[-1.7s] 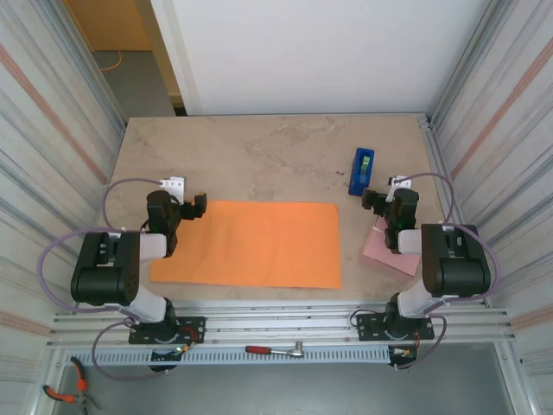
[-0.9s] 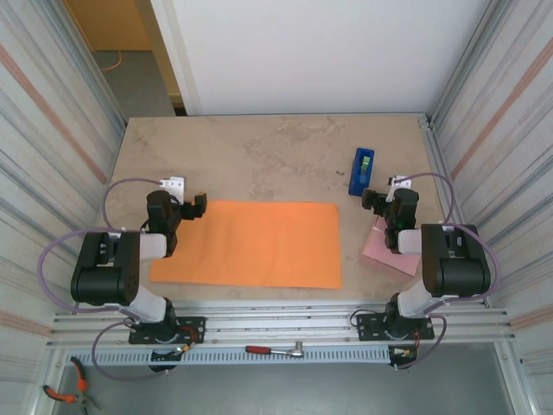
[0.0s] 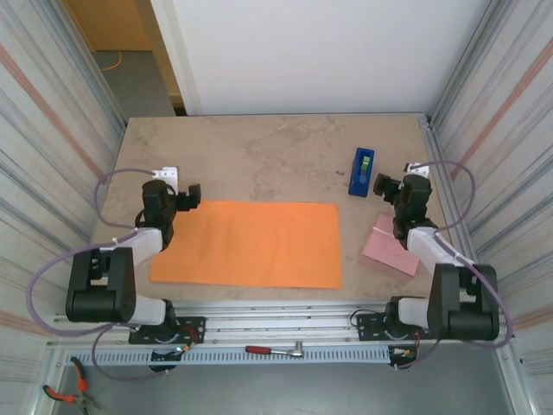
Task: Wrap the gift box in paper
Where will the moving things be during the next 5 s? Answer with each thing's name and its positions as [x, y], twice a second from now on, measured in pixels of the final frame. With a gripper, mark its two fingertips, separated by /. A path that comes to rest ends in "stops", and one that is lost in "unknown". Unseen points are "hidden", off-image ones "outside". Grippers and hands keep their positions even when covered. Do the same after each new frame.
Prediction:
pink gift box: [392, 246] [392, 246] [392, 246] [390, 239] [385, 226] [383, 223] [384, 223] [374, 220] [352, 212] [329, 204] [300, 209]
robot's left gripper: [163, 184]/[193, 185] [174, 171]/[203, 168] [210, 175]/[239, 177] [216, 175]/[244, 177] [240, 174]/[266, 176] [314, 181]/[333, 186] [348, 205]/[364, 208] [357, 213]/[368, 215] [359, 208]/[367, 208] [325, 196]/[333, 196] [260, 212]/[269, 210]
robot's right gripper: [386, 176]/[415, 185] [383, 192]/[408, 210] [366, 219]/[392, 238] [365, 215]/[388, 236] [359, 196]/[380, 215] [407, 204]/[421, 231] [402, 215]/[413, 241] [397, 217]/[405, 238] [399, 215]/[404, 226] [367, 199]/[374, 207] [300, 200]/[309, 205]

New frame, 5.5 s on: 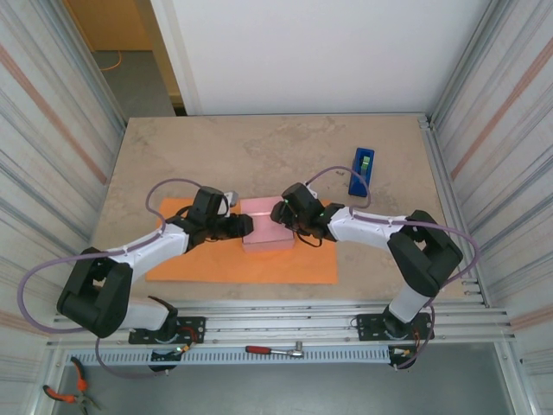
pink gift box: [267, 223] [267, 221] [267, 221] [270, 217] [280, 208] [282, 207] [282, 207] [281, 207] [278, 206] [268, 208] [263, 216]
orange wrapping paper: [245, 240] [245, 240] [245, 240] [246, 236] [258, 227] stops
robot's left gripper: [242, 227]/[253, 226] [234, 215]/[248, 212] [216, 219]/[230, 213] [221, 220]/[234, 213] [232, 212]/[244, 206] [235, 195]/[249, 191] [246, 204]/[260, 201] [256, 214]/[267, 211] [253, 210]/[263, 207] [243, 215]/[254, 212] [237, 221]/[249, 217]
robot's right gripper: [276, 214]/[291, 220] [287, 203]/[304, 213] [308, 219]/[313, 222] [319, 216]/[321, 218] [328, 204]/[330, 206] [314, 201]/[328, 208] [296, 204]/[315, 211] [295, 208]/[310, 215] [292, 209]/[300, 212] [283, 219]/[291, 221] [273, 219]/[287, 224]

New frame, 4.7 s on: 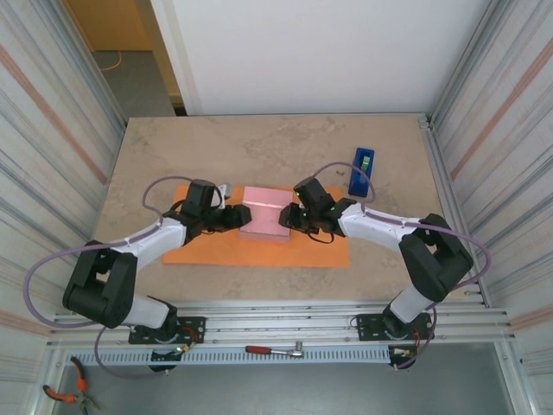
pink gift box: [266, 214] [260, 217] [260, 217] [259, 211] [258, 204] [257, 203] [257, 203] [257, 203] [259, 203] stops
orange wrapping paper: [257, 225] [257, 225] [257, 225] [255, 219] [254, 213] stops
robot's left gripper: [241, 220]/[252, 216] [233, 221]/[247, 216] [220, 217]/[234, 209] [218, 217]/[231, 208] [214, 210]/[227, 200] [213, 192]/[227, 184] [217, 203]/[233, 195] [226, 212]/[240, 205] [235, 214]/[245, 209] [236, 214]/[246, 210] [235, 219]/[246, 214]
robot's right gripper: [281, 220]/[290, 222] [271, 217]/[287, 222] [303, 216]/[310, 219] [306, 217]/[309, 219] [303, 201]/[307, 202] [302, 180]/[329, 185] [301, 175]/[325, 182] [277, 200]/[292, 205] [275, 205]/[283, 208] stops

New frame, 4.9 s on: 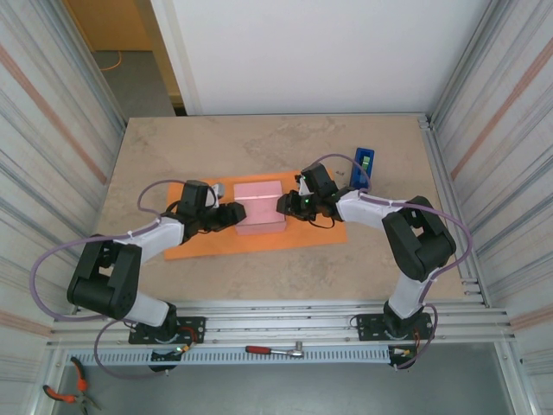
robot's left gripper: [235, 218]/[246, 214] [234, 220]/[248, 215] [236, 214]/[250, 209] [238, 210]/[250, 205] [238, 207]/[251, 203] [239, 207]/[251, 203] [237, 207]/[251, 202] [225, 198]/[241, 193] [230, 211]/[247, 206] stops
robot's right gripper: [277, 208]/[285, 211] [280, 206]/[296, 212] [281, 202]/[295, 209] [280, 203]/[286, 206] [281, 200]/[287, 202] [281, 203]/[287, 206] [281, 203]/[295, 210] [323, 216]/[341, 226] [328, 230]/[346, 239] [315, 223]/[333, 230] [322, 206]/[336, 214]

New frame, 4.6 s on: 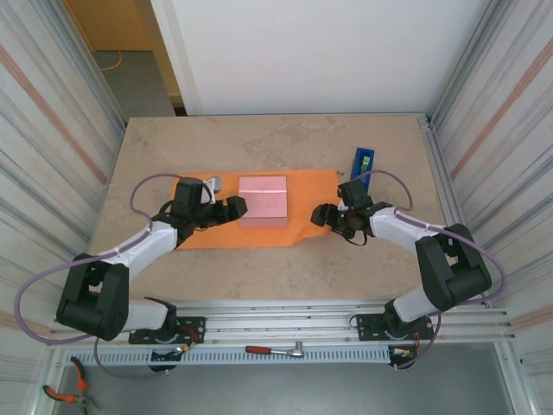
orange wrapping paper: [253, 208] [250, 208] [246, 207] [243, 207] [238, 207] [238, 207] [237, 207] stops
robot's left gripper: [230, 212]/[246, 206] [230, 212]/[247, 207] [231, 208]/[247, 203] [240, 193]/[256, 190] [259, 184]/[276, 180] [271, 184]/[288, 181] [276, 186]/[277, 186] [258, 192]/[259, 192] [252, 194]/[254, 194] [226, 191]/[245, 187] [234, 194]/[253, 191]
robot's right gripper: [315, 219]/[332, 226] [323, 207]/[335, 214] [330, 218]/[332, 219] [296, 208]/[297, 209] [281, 215]/[283, 216] [277, 215]/[279, 216] [274, 210]/[287, 212] [278, 197]/[284, 199] [267, 203]/[270, 204] stops

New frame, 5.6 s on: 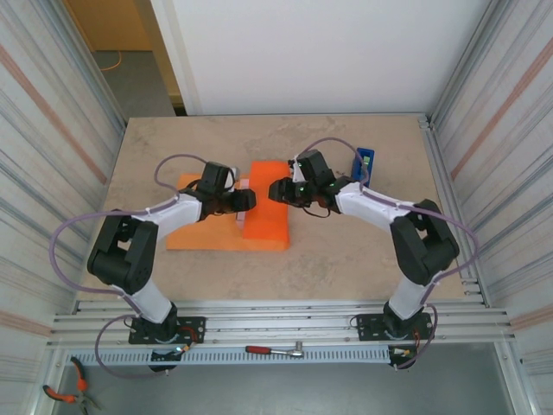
pink gift box: [262, 204] [267, 207] stops
orange wrapping paper: [235, 208] [240, 212] [243, 213] stops
robot's left gripper: [240, 203]/[254, 201] [246, 207]/[258, 205] [248, 207]/[259, 204] [242, 205]/[259, 200] [245, 200]/[262, 194] [247, 211]/[263, 207] [247, 213]/[262, 208] [248, 211]/[262, 207] [251, 207]/[264, 204] [250, 208]/[263, 205] [236, 207]/[251, 202]
robot's right gripper: [269, 194]/[279, 197] [284, 200]/[292, 202] [274, 200]/[277, 201] [274, 203]/[277, 204] [274, 203]/[277, 204] [274, 203]/[277, 204] [286, 188]/[290, 189] [286, 189]/[290, 190] [286, 181]/[289, 182] [285, 184]/[285, 184] [284, 186]/[285, 186]

